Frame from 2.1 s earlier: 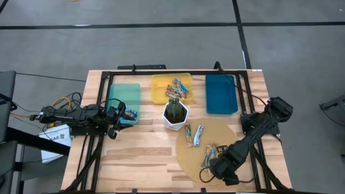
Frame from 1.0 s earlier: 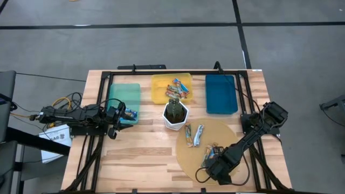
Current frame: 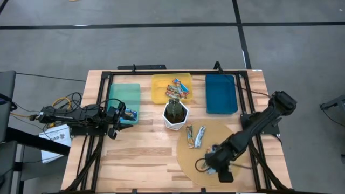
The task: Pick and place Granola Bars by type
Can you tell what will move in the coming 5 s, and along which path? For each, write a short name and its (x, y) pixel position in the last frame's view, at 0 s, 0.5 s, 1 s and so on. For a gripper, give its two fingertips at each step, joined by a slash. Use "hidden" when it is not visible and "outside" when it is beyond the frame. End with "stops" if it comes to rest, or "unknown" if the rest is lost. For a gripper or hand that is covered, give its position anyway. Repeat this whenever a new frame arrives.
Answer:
silver and blue granola bar: (213, 163) (209, 152) (206, 141) (207, 129) (215, 115) (223, 101) (224, 101) (223, 104) (222, 108) (220, 109) (219, 109)
robot's right gripper: (217, 172)/(217, 171) (204, 156)/(203, 155) (203, 143)/(203, 143) (200, 127)/(200, 126) (209, 107)/(210, 106) (224, 101)/(224, 100) (224, 102)/(224, 101) (221, 105)/(221, 104) (221, 109)/(221, 108) (220, 109)/(221, 107) (219, 104)/(219, 102)

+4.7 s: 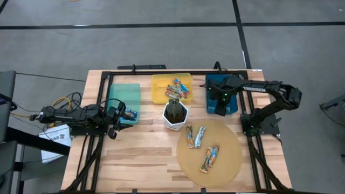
brown and blue granola bar: (206, 160) (206, 160) (206, 160) (206, 160) (206, 160) (206, 160) (206, 160) (206, 160) (205, 158) (204, 151) (211, 134)
robot's right gripper: (220, 107)/(221, 105) (216, 104)/(217, 102) (215, 121)/(214, 119) (225, 147)/(219, 139) (218, 157)/(212, 151) (213, 159)/(206, 155) (209, 158)/(203, 154) (207, 156)/(205, 155) (208, 156)/(207, 155) (208, 152)/(208, 152) (210, 138)/(209, 137)

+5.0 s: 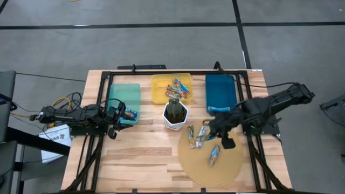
brown and blue granola bar: (211, 134) (207, 118) (211, 99) (216, 91) (220, 97) (222, 104) stops
robot's right gripper: (210, 138)/(209, 137) (208, 121)/(208, 120) (208, 99)/(209, 98) (215, 90)/(215, 89) (225, 100)/(225, 99) (226, 105)/(226, 105) (222, 107)/(223, 106) (223, 107)/(224, 102) (222, 105)/(223, 98) (224, 125)/(220, 118) (229, 145)/(223, 139)

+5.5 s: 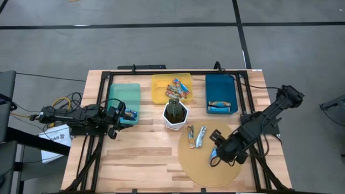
orange and blue granola bar: (215, 155) hidden hidden hidden hidden (209, 140) (204, 124) (202, 104) (204, 91) (214, 91) (220, 93)
robot's right gripper: (225, 153)/(218, 148) (222, 155)/(215, 149) (219, 155)/(212, 149) (216, 156)/(212, 152) (214, 153)/(213, 152) (211, 146)/(210, 145) (204, 127)/(204, 126) (199, 104)/(199, 103) (202, 93)/(202, 92) (215, 94)/(215, 93) (224, 95)/(224, 94)

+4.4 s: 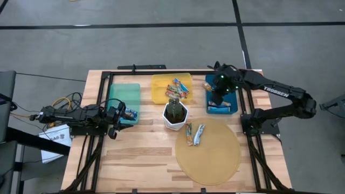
orange and blue granola bar: (213, 90) (219, 93) (223, 98) (223, 102) (223, 104) (223, 105) stops
robot's right gripper: (212, 93)/(213, 92) (224, 95)/(224, 95) (225, 99)/(225, 98) (225, 103)/(225, 103) (225, 105)/(227, 102) (223, 106)/(227, 100) (218, 103)/(222, 96) (212, 111)/(213, 102) (217, 132)/(212, 123) (211, 141)/(203, 135) (205, 141)/(197, 136)

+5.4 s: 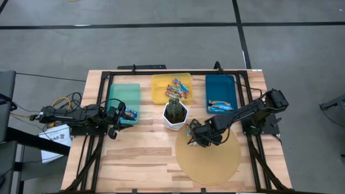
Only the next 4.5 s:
silver and blue granola bar: (199, 135) (198, 135) (197, 134) (199, 131) (204, 123) (205, 108) (208, 95) (212, 89) (217, 87) (224, 87)
robot's right gripper: (204, 136)/(196, 131) (203, 135)/(196, 130) (200, 133)/(198, 132) (203, 131)/(202, 130) (208, 126)/(207, 125) (206, 114)/(206, 112) (205, 98)/(206, 97) (209, 92)/(211, 91) (217, 88)/(218, 87) (227, 90)/(227, 89)

